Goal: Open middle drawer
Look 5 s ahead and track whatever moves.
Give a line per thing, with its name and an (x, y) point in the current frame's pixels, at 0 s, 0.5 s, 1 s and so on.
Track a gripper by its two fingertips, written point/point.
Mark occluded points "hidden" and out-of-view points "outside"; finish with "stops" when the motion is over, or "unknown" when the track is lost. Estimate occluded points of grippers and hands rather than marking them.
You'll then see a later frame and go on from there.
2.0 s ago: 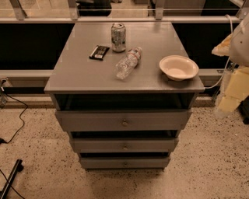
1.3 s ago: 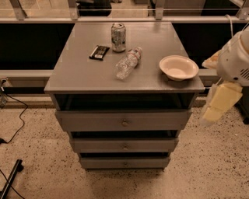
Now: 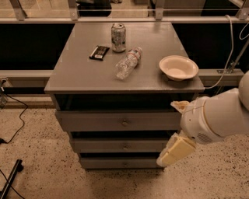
robot gripper: (171, 104)/(159, 164) (167, 114)/(152, 169) (165, 116)/(144, 168) (163, 122)/(141, 170) (162, 126)/(140, 172) (162, 127)/(139, 173) (160, 126)/(140, 173) (152, 125)/(146, 173) (146, 126)/(146, 175) (145, 129)/(146, 176) (147, 134)/(150, 179)

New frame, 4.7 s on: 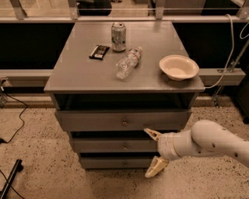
gray wooden drawer with knob: (124, 143) (124, 143) (124, 143) (124, 143) (124, 143) (124, 143) (124, 143) (124, 144) (124, 147) (124, 151) (124, 153)
robot gripper: (145, 130)/(146, 176) (148, 137)/(152, 180) (149, 141)/(156, 182) (149, 139)/(156, 177) (150, 135)/(156, 171) (152, 132)/(156, 167) (151, 133)/(154, 165) (150, 136)/(150, 160) (147, 143)/(147, 157) (143, 152)/(143, 157) (141, 155)/(142, 159)

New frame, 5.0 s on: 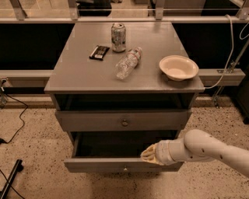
robot gripper: (141, 155)/(142, 159) (139, 150)/(141, 167) (140, 149)/(142, 166) (142, 150)/(143, 160) (143, 151)/(144, 154) (143, 152)/(144, 155) (143, 152)/(143, 155) (143, 152)/(144, 155) (144, 152)/(145, 155) (143, 153)/(144, 156) (142, 157)/(144, 160)

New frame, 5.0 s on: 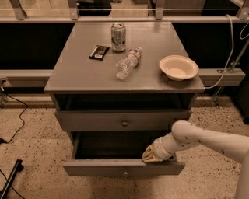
gray wooden drawer with knob: (124, 155) (124, 156) (124, 157) (124, 157) (124, 157) (124, 157) (124, 159) (124, 162) stops
robot gripper: (142, 157)/(144, 160) (143, 162)/(144, 165) (144, 162)/(145, 165) (144, 158)/(145, 161) (144, 157)/(145, 160) (143, 158)/(144, 161) (142, 162)/(144, 165) (143, 168)/(145, 171) (143, 169)/(144, 173) (142, 166)/(144, 170) (142, 163)/(144, 166)

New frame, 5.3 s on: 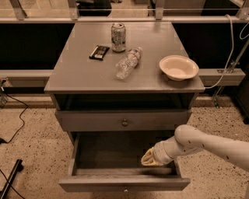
robot gripper: (141, 161)/(143, 164) (140, 164)/(142, 167) (138, 167)/(139, 171) (136, 169)/(137, 172) (135, 170)/(136, 173) (134, 170)/(135, 174) (133, 171)/(135, 175) (133, 171)/(135, 175) (133, 171)/(135, 175) (132, 168)/(135, 175) (130, 160)/(137, 177)

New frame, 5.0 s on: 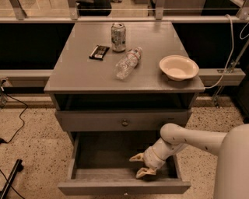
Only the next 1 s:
robot gripper: (130, 160)/(137, 177) (135, 164)/(140, 175) (141, 169)/(143, 172)

